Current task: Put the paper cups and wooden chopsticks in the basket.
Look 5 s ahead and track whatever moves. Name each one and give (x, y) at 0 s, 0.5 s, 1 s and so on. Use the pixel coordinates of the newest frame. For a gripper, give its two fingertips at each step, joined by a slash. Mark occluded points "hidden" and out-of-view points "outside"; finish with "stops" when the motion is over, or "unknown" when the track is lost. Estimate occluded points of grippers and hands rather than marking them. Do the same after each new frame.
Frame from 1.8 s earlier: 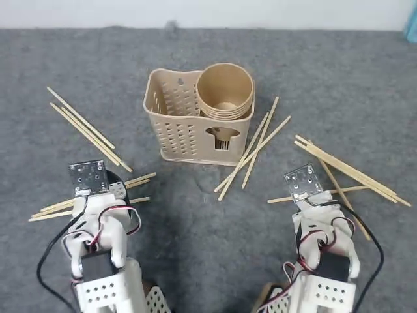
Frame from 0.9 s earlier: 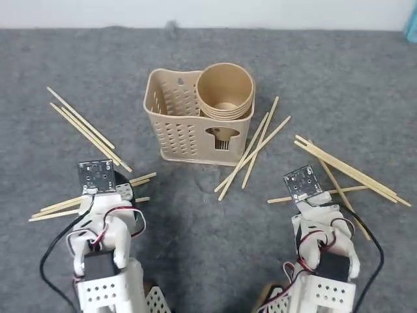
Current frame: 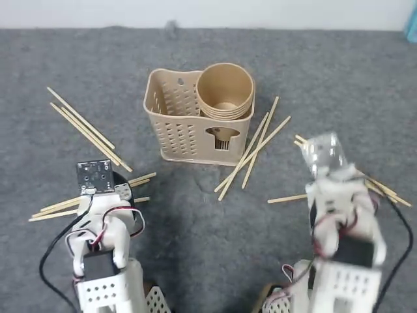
wooden chopstick: (346, 165) (346, 165) (347, 167) (350, 172) (355, 174) (350, 179) (343, 192) hidden (328, 73) (256, 43) (205, 50)
wooden chopstick: (339, 190) (339, 190) (339, 190) (339, 190) (334, 201) (332, 203) (332, 203) (332, 203) hidden hidden hidden
wooden chopstick: (358, 175) (358, 175) (356, 177) (353, 180) (315, 196) (306, 200) (306, 200) (306, 200) (306, 200) hidden (306, 200)
wooden chopstick: (345, 171) (345, 171) (345, 173) (344, 175) (307, 193) (298, 197) (298, 197) (298, 197) (298, 197) hidden (298, 197)
right gripper: (321, 168)/(326, 166) (314, 142)/(326, 135) (305, 143)/(318, 134) (305, 143)/(314, 136) (318, 134)/(322, 131) (323, 131)/(328, 129) (326, 123)/(331, 121) (327, 80)/(334, 78) (312, 23)/(322, 21) (268, 7)/(277, 6) (221, 0)/(228, 0)

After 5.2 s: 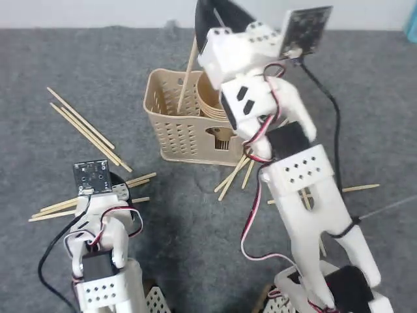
wooden chopstick: (190, 62) (184, 101) (183, 109) stops
right gripper: (201, 0)/(207, 0) (171, 58)/(185, 54) (230, 93)/(249, 91) (310, 124)/(333, 123) (311, 149)/(330, 149) (309, 157)/(326, 156) (314, 157)/(326, 156) (316, 157)/(323, 156) (315, 159)/(320, 157) (323, 153)/(328, 151) (337, 142)/(342, 140)

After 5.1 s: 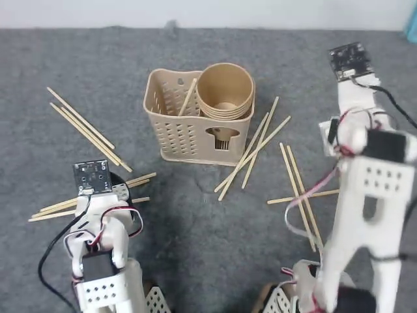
wooden chopstick: hidden hidden (274, 20) (192, 54) (179, 90) (178, 106) (184, 110) stops
right gripper: (340, 140)/(345, 138) (330, 70)/(337, 69) (320, 0)/(328, 0) (217, 10)/(225, 11) (185, 52)/(193, 51) (170, 82)/(186, 76) (182, 85)/(205, 77) (258, 116)/(280, 113) (298, 143)/(318, 143) (292, 151)/(308, 149) (289, 153)/(297, 152)

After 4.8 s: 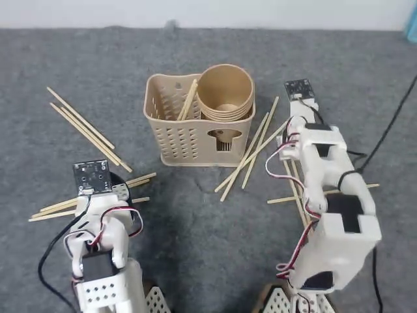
wooden chopstick: (182, 112) (182, 112) (182, 112) (182, 112) (182, 112) (182, 112) (182, 112) (182, 112) (184, 111) (187, 107) (188, 104)
wooden chopstick: (186, 112) (186, 112) (186, 112) (186, 112) (186, 112) (186, 112) (186, 112) (186, 112) (187, 110) (190, 106) (192, 104)
wooden chopstick: (304, 200) (306, 196) (319, 186) (326, 192) (315, 152) (263, 79) (214, 54) (186, 62) (177, 97) (184, 116) (188, 127)
right gripper: (289, 155)/(302, 153) (293, 148)/(299, 148) (305, 140)/(310, 138) (320, 141)/(326, 140) (327, 95)/(336, 97) (299, 31)/(308, 32) (234, 5)/(242, 5) (190, 21)/(197, 21) (178, 54)/(188, 52) (189, 58)/(205, 54) (214, 81)/(232, 77)

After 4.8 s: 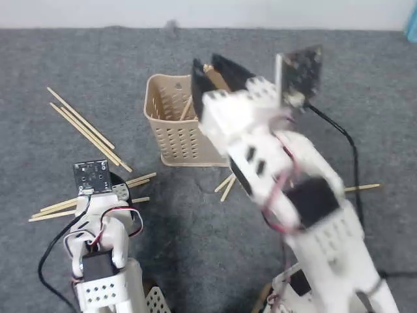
wooden chopstick: hidden hidden (295, 197) (295, 197) (296, 197) (304, 196) (309, 196) (315, 163) (315, 124) (307, 75) (226, 46)
right gripper: (196, 60)/(214, 55) (240, 112)/(259, 109) (284, 163)/(303, 162) (282, 164)/(298, 162) (284, 164)/(292, 163) (297, 160)/(303, 160) (304, 168)/(309, 168) (319, 130)/(325, 131) (325, 90)/(334, 92) (321, 49)/(333, 49) (227, 14)/(238, 10)

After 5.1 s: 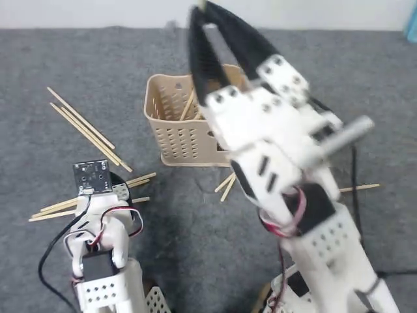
wooden chopstick: (201, 43) (166, 52) (175, 78) (181, 91) (186, 102) (188, 112) (190, 122) (192, 128) stops
left gripper: (101, 172)/(106, 171) (101, 172)/(106, 171) (101, 172)/(106, 171) (101, 172)/(106, 171) (101, 172)/(106, 171) (101, 172)/(106, 171) (101, 172)/(106, 171) (101, 172)/(106, 171) (101, 172)/(106, 171) (97, 170)/(102, 170) (79, 162)/(84, 160)
right gripper: (196, 7)/(206, 3) (149, 5)/(156, 3) (168, 56)/(176, 53) (178, 73)/(186, 71) (197, 95)/(206, 93) (228, 125)/(240, 121) (259, 154)/(274, 149) (277, 178)/(292, 172) (276, 194)/(285, 189) (276, 206)/(281, 202) (278, 203)/(284, 199)

